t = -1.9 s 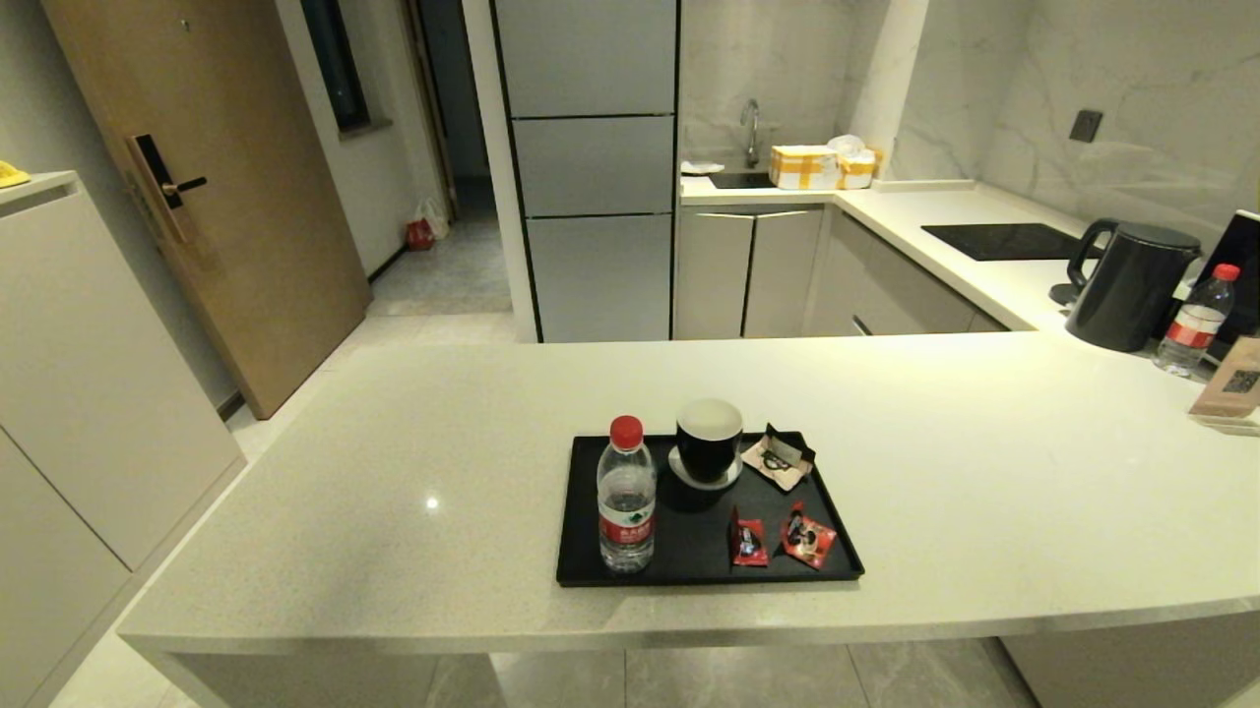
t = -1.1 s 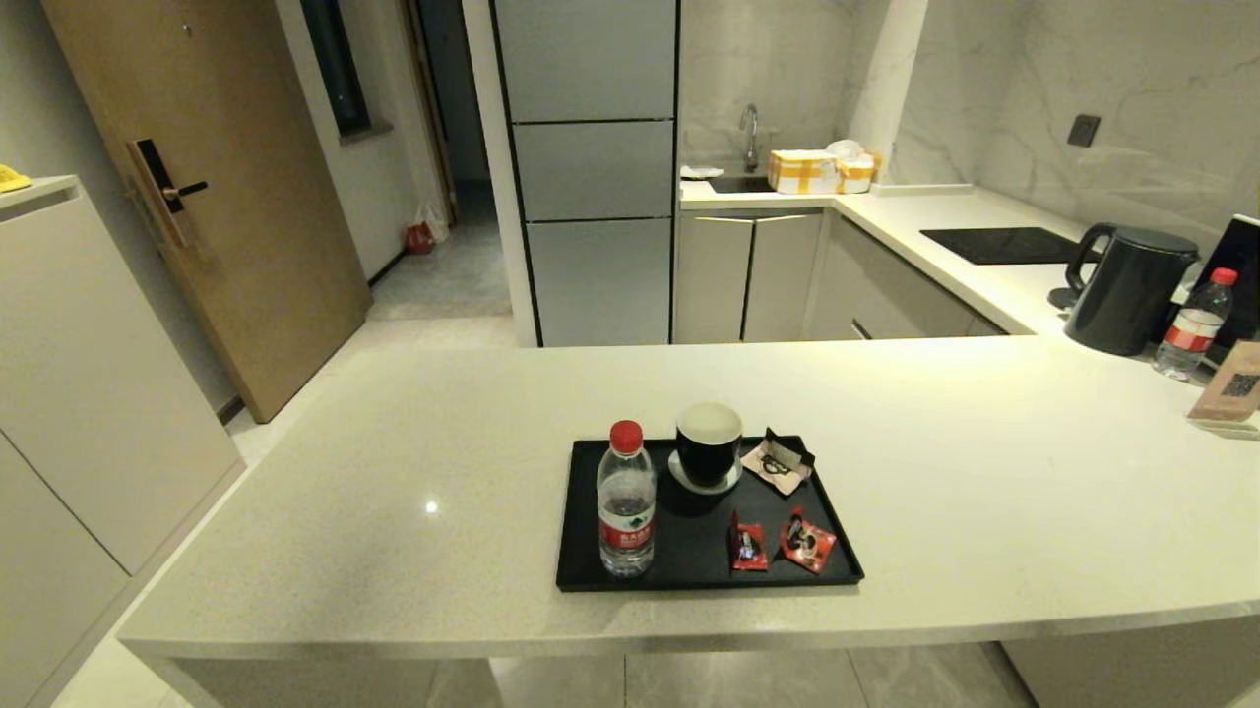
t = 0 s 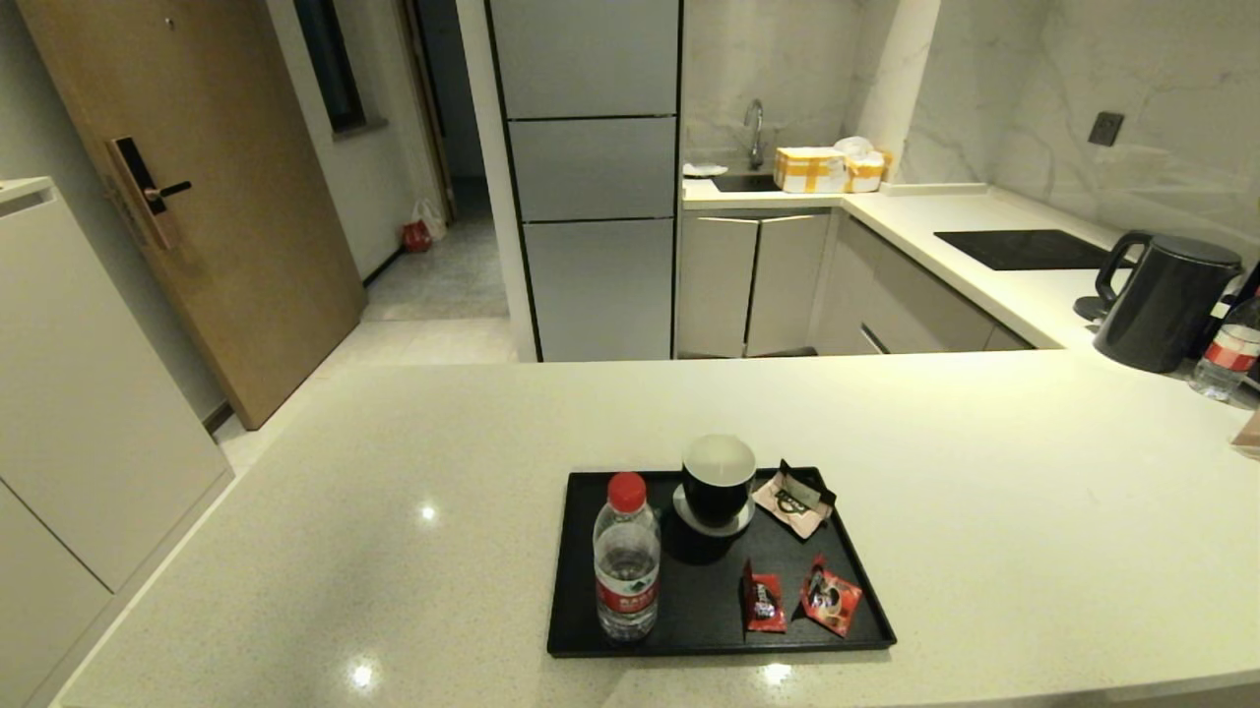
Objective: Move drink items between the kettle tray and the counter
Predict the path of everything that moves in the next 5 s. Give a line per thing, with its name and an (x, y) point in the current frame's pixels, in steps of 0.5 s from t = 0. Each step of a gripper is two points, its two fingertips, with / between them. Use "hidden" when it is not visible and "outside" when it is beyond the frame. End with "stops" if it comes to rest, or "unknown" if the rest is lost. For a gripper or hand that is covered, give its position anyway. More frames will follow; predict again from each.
clear water bottle with red cap: (626, 562) (626, 562) (626, 562) (626, 562) (626, 562) (626, 562) (626, 562) (621, 552) (603, 517) (528, 444) (464, 468)
robot's left gripper: outside outside outside (287, 669)/(290, 672) (426, 613)/(445, 631) (502, 581)/(538, 635) (585, 534)/(629, 604) (603, 533)/(644, 593) (591, 518)/(620, 545) (524, 450)/(561, 466) (428, 480)/(468, 487)

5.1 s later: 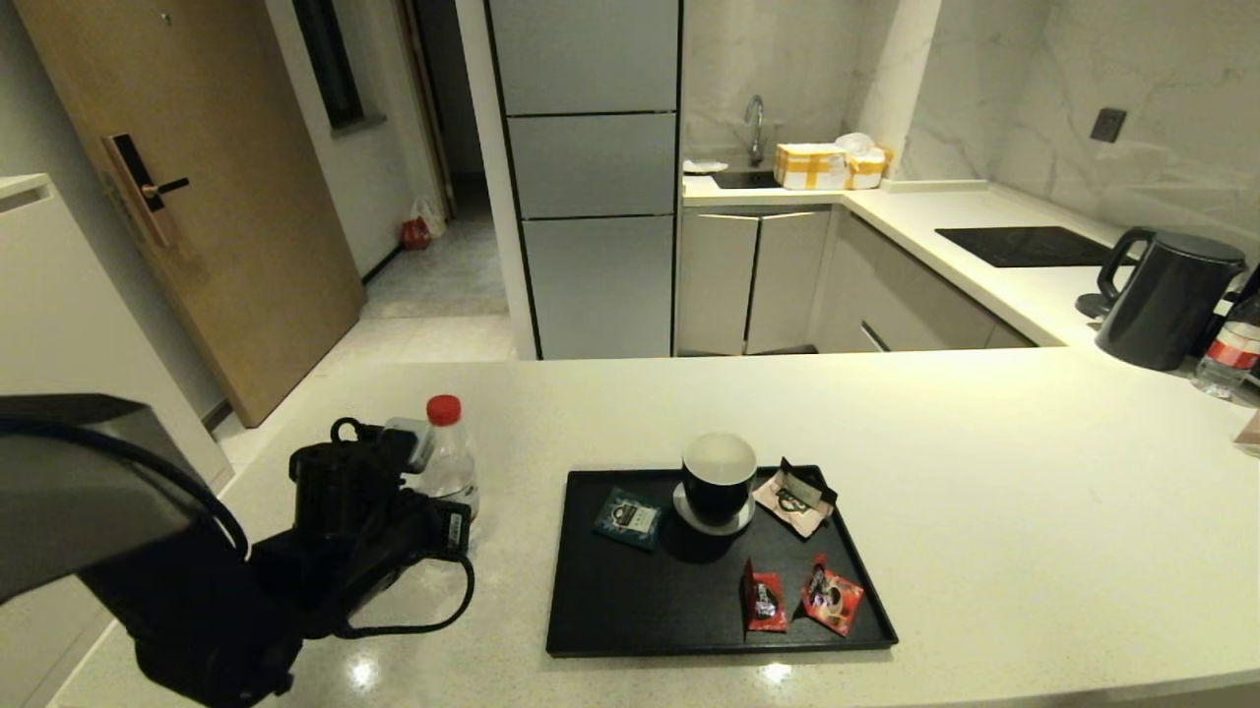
clear water bottle with red cap: (449, 482) (446, 506) (445, 521) stops
robot's left gripper: (426, 496)/(466, 503) (414, 555)/(469, 566) (387, 574)/(464, 590) (337, 566)/(432, 581) (219, 400)/(276, 397) outside outside outside outside stops

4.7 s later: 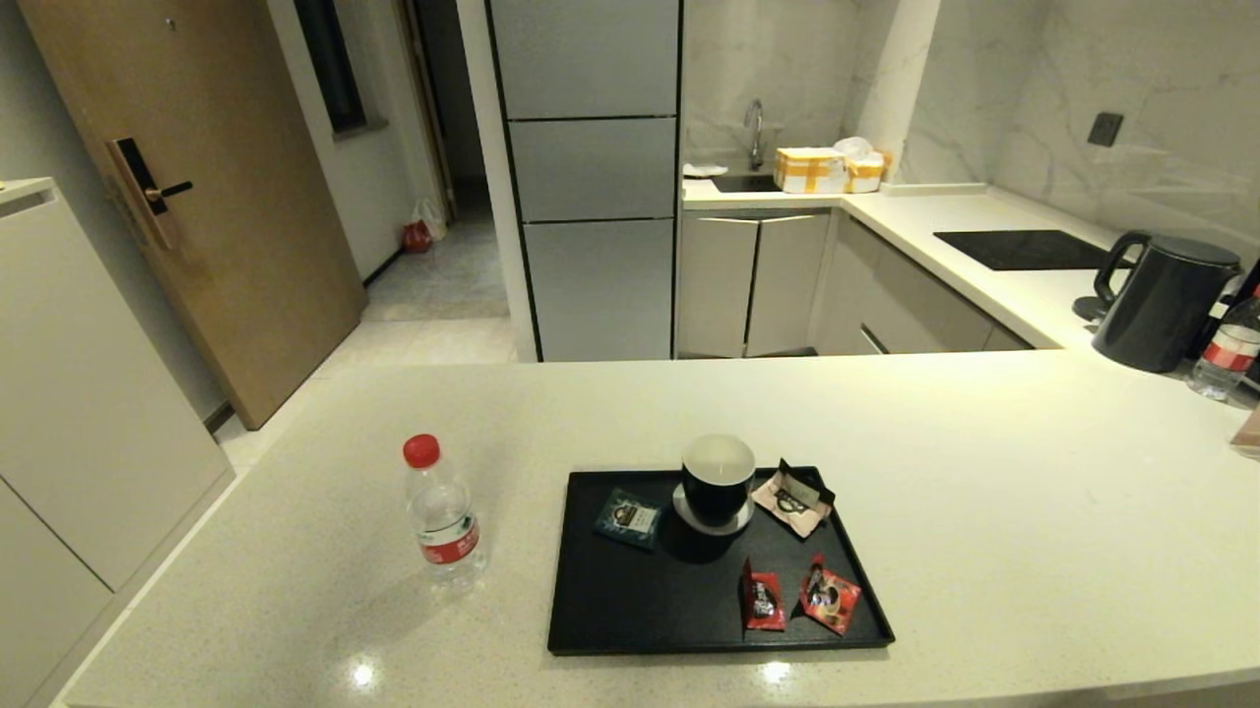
orange-red tea packet: (831, 598) (830, 595) (829, 592) (829, 592) (829, 592) (829, 592) (829, 592) (829, 592) (832, 590) (851, 558) (932, 529)
robot's right gripper: outside outside (1148, 575)/(1151, 575) (936, 555)/(938, 555) (825, 556)/(878, 567) (794, 564)/(867, 578) (777, 563)/(858, 581) (780, 566)/(845, 580) (812, 573)/(815, 574) (820, 558)/(822, 558) (932, 480)/(935, 481)

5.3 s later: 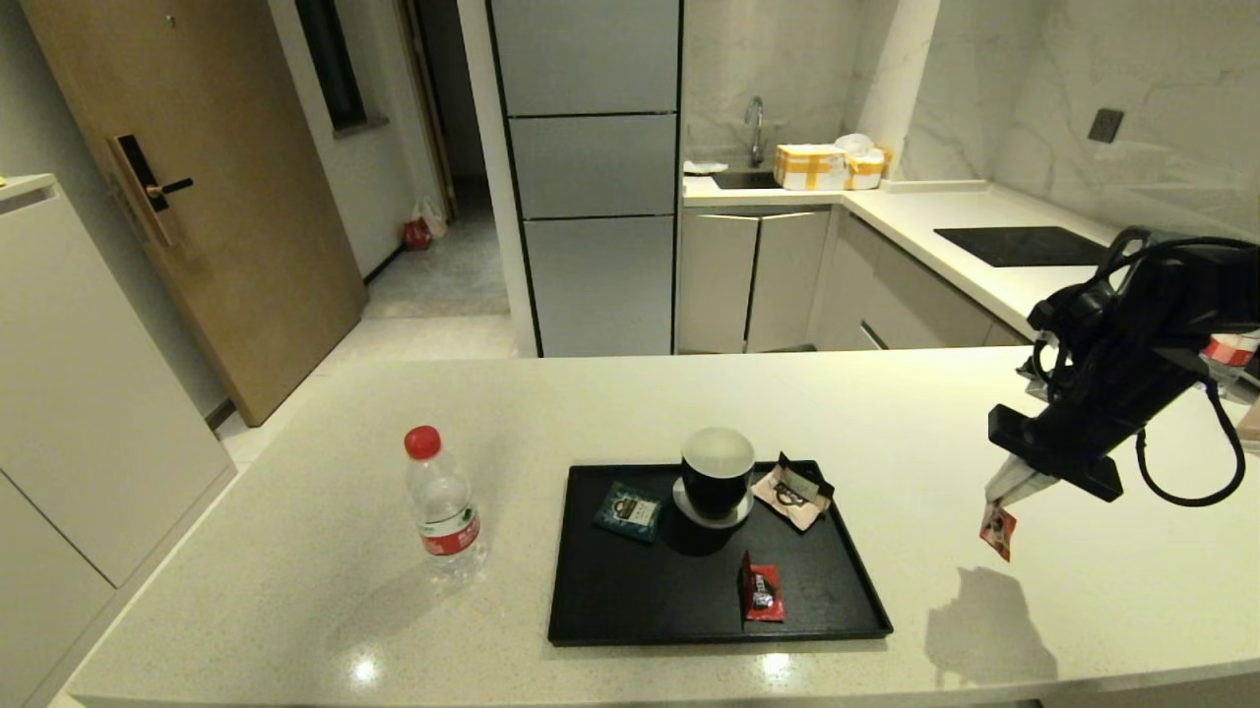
orange-red tea packet: (998, 529) (991, 562) (969, 571) stops
robot's right gripper: (982, 499)/(984, 500) (981, 535)/(983, 536) (951, 536)/(981, 551) (948, 497)/(1017, 536) (1097, 510)/(1115, 521) (1216, 457)/(1217, 458) outside outside outside outside (1256, 616)/(1258, 616)

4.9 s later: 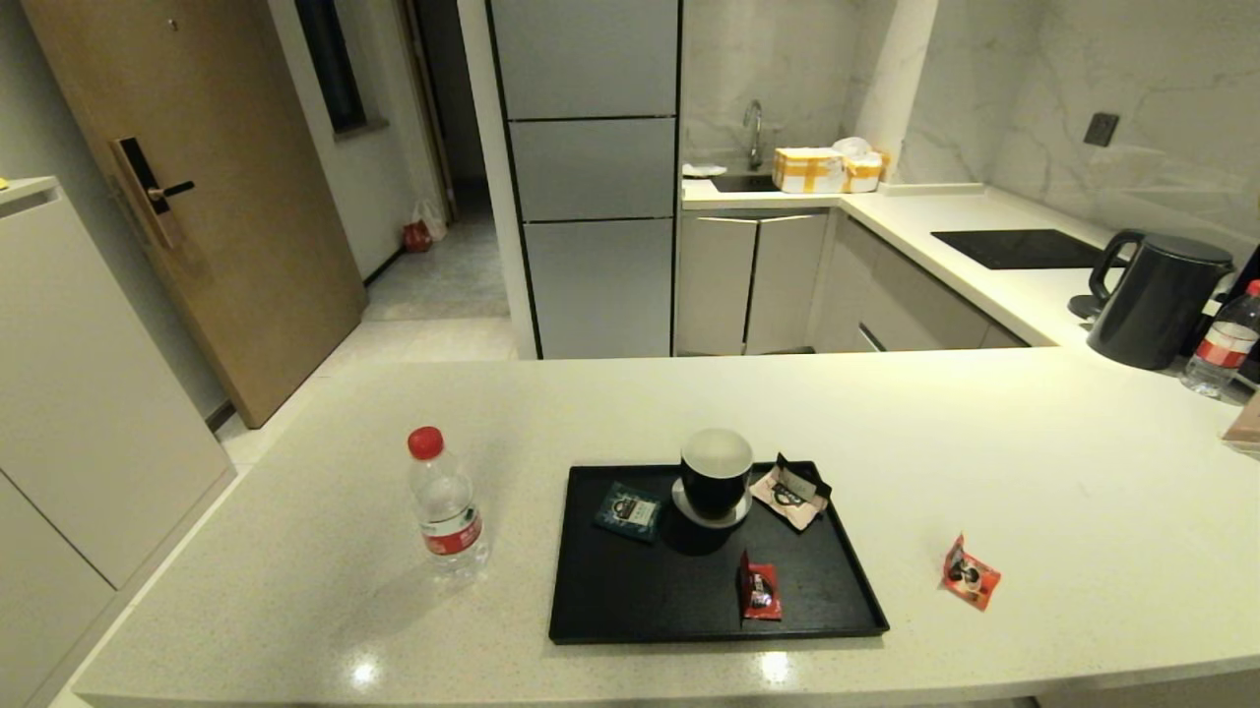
orange-red tea packet: (973, 574) (974, 576) (976, 578) (989, 580) (989, 578) (989, 578) (989, 576) (962, 567) (885, 532) (849, 568) (828, 580)
robot's right gripper: outside (1022, 543)/(1025, 544) (923, 529)/(944, 539) (905, 528)/(970, 559) (907, 512)/(989, 551) (916, 532)/(1004, 575) (941, 553)/(977, 571) (955, 543)/(957, 544) (873, 509)/(875, 510) (837, 548)/(840, 548) (793, 568)/(837, 573)

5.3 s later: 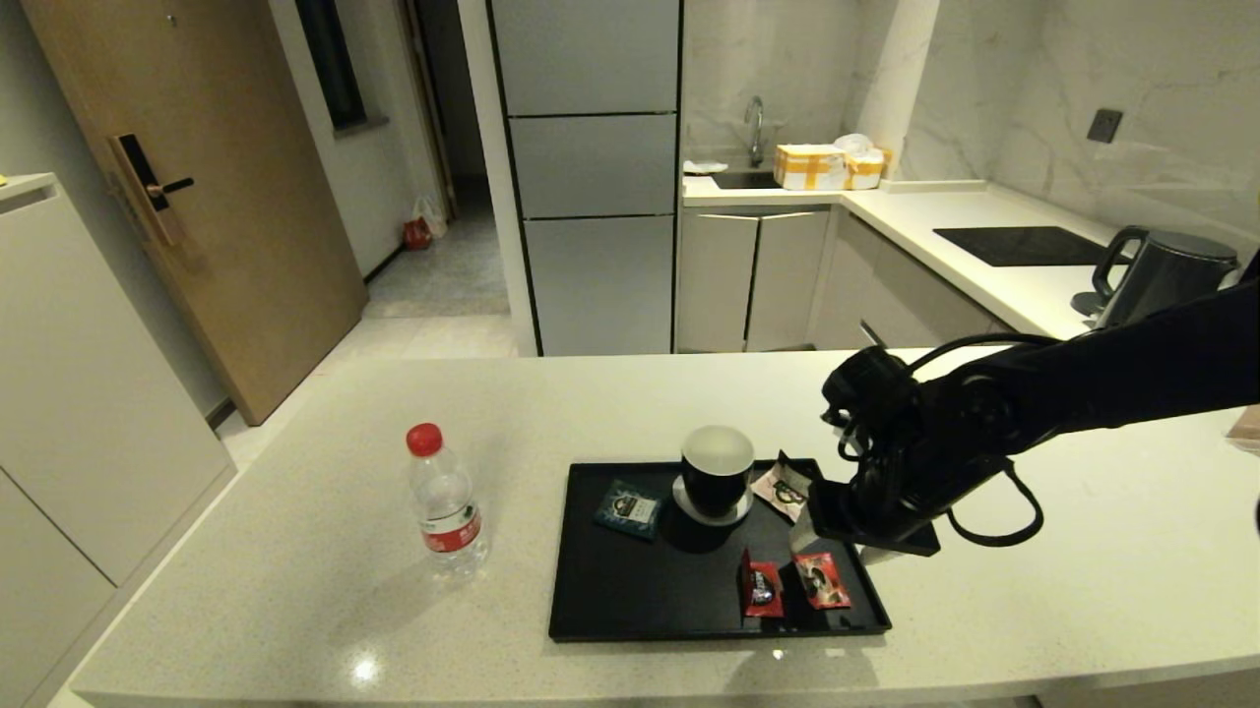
robot's left gripper: outside outside outside outside outside outside outside outside outside (247, 657)/(251, 658) (402, 566)/(423, 570)
robot's right gripper: (793, 551)/(861, 560) (910, 523)/(977, 542) outside outside outside outside outside stops

